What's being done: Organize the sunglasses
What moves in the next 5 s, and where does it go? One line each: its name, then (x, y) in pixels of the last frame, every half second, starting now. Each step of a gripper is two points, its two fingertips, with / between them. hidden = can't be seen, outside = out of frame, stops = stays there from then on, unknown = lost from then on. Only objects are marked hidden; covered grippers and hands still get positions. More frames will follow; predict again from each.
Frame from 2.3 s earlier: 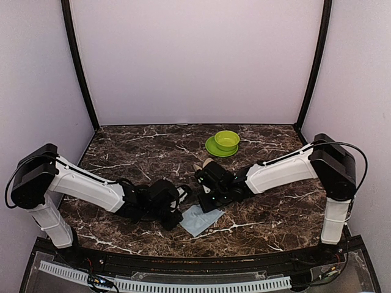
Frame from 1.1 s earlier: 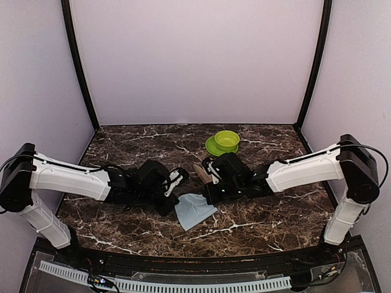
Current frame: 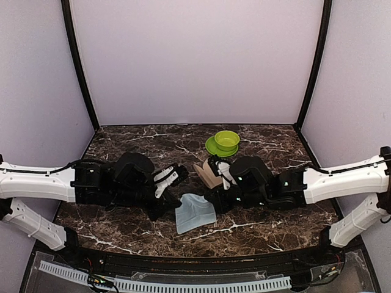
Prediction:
light blue cleaning cloth: (195, 213) (197, 220) (197, 218) (198, 218) (198, 220) (198, 222) stops
robot's left gripper: (180, 204)/(180, 204) (175, 212)/(175, 212) (177, 205)/(177, 206) (181, 202)/(181, 202) (178, 209)/(179, 209) (181, 217)/(182, 218) (180, 222)/(180, 222) (181, 224)/(181, 224) (180, 225)/(182, 228) (179, 228)/(181, 232) (176, 227)/(181, 235)
robot's right gripper: (205, 196)/(206, 196) (213, 205)/(213, 205) (212, 197)/(212, 197) (212, 199)/(213, 199) (212, 205)/(213, 205) (214, 210)/(214, 210) (213, 217)/(214, 217) (214, 218)/(214, 218) (213, 221)/(216, 220) (213, 226)/(217, 224) (213, 228)/(224, 223)

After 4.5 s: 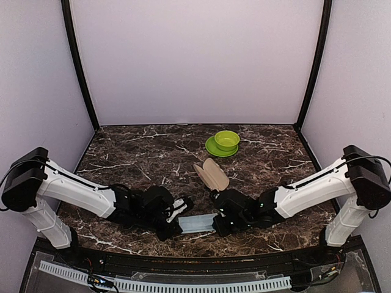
tan-lined glasses case: (211, 175) (211, 175) (211, 175) (211, 175) (211, 175) (209, 179) (208, 185) (200, 190) stops
robot's left gripper: (179, 228)/(181, 232) (176, 227)/(181, 235) (177, 203)/(186, 210) (176, 199)/(186, 205) (172, 198)/(182, 204) (172, 197)/(182, 203) (171, 197)/(181, 203) (163, 197)/(173, 202) (164, 200)/(174, 205) (166, 201)/(177, 206) (168, 202)/(179, 208)
robot's right gripper: (213, 226)/(217, 224) (213, 228)/(224, 223) (217, 200)/(229, 198) (201, 178)/(213, 176) (197, 181)/(204, 180) (202, 187)/(203, 186) (205, 199)/(207, 197) (200, 201)/(201, 199) (203, 199)/(204, 196) (204, 201)/(210, 191) (211, 198)/(221, 189)

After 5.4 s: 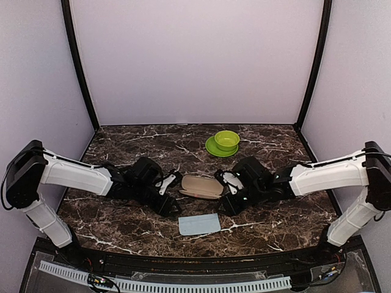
light blue cleaning cloth: (199, 225) (199, 225) (199, 225) (199, 225) (199, 225) (199, 220) (199, 210) (197, 199) (200, 193) (198, 190) (199, 187)
robot's left gripper: (173, 207)/(181, 212) (174, 212)/(181, 217) (176, 214)/(182, 218) (178, 216)/(182, 219) (180, 218)/(182, 218) (182, 214)/(182, 214) (182, 203)/(182, 203) (185, 186)/(185, 186) (185, 182)/(186, 182) (185, 177)/(185, 177) (187, 176)/(187, 177)
robot's right gripper: (216, 210)/(225, 205) (214, 215)/(222, 211) (213, 214)/(217, 211) (213, 214)/(216, 212) (214, 214)/(215, 213) (212, 208)/(212, 208) (213, 201)/(213, 201) (215, 192)/(216, 192) (218, 184)/(218, 184) stops

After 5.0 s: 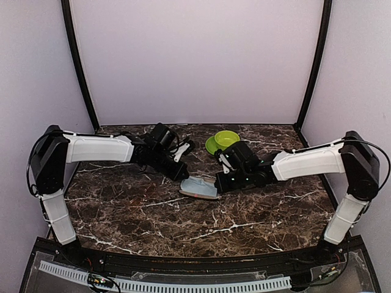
light blue cleaning cloth: (199, 187) (199, 187) (198, 190) (197, 193) (196, 196) (197, 194) stops
robot's left gripper: (187, 176)/(187, 177) (187, 179)/(187, 179) (187, 167)/(187, 167) (183, 180)/(183, 180) (181, 188)/(181, 188) (184, 185)/(184, 185) (185, 180)/(185, 180) (186, 179)/(186, 179) (187, 180)/(187, 180) stops
robot's right gripper: (216, 184)/(217, 184) (217, 185)/(217, 185) (215, 176)/(216, 176) (209, 184)/(209, 184) (212, 190)/(212, 190) (215, 187)/(215, 187) (218, 184)/(218, 184) (217, 183)/(218, 183) (217, 186)/(218, 186) (218, 188)/(218, 188) (218, 190)/(218, 190)

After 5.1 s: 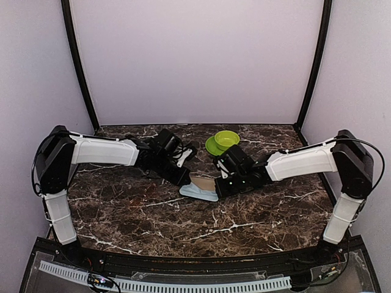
robot's left gripper: (189, 182)/(189, 182) (189, 183)/(189, 183) (188, 185)/(188, 186) (188, 186)/(188, 186) (188, 186)/(189, 187) (186, 186)/(189, 188) (183, 178)/(190, 182) (150, 171)/(162, 176) (140, 186)/(153, 188) (140, 192)/(151, 194) (142, 197)/(148, 198)
robot's right gripper: (218, 190)/(218, 190) (217, 191)/(218, 191) (217, 192)/(218, 192) (217, 192)/(218, 192) (216, 193)/(217, 192) (215, 190)/(218, 189) (215, 184)/(222, 183) (201, 178)/(213, 174) (198, 179)/(209, 175) (198, 181)/(209, 177) (197, 184)/(208, 180)

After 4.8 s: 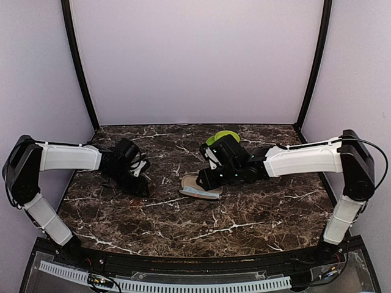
reddish-brown tinted sunglasses: (142, 195) (142, 195) (143, 195) (154, 193) (166, 183) (171, 177) (173, 178) (175, 179) (176, 179) (177, 178) (178, 176)
robot's left gripper: (141, 194)/(149, 196) (143, 200)/(148, 201) (144, 200)/(148, 201) (150, 199)/(152, 200) (166, 186)/(167, 187) (170, 183)/(170, 185) (173, 182)/(173, 183) (174, 182)/(174, 183) (174, 182)/(175, 183) (174, 182)/(175, 183) (175, 178)/(176, 179)
robot's right gripper: (197, 182)/(208, 179) (197, 184)/(208, 180) (197, 184)/(208, 180) (196, 184)/(207, 180) (192, 169)/(203, 168) (189, 163)/(201, 165) (182, 169)/(195, 175) (181, 169)/(189, 176) (181, 168)/(188, 175) (180, 167)/(188, 174) (184, 164)/(191, 172)

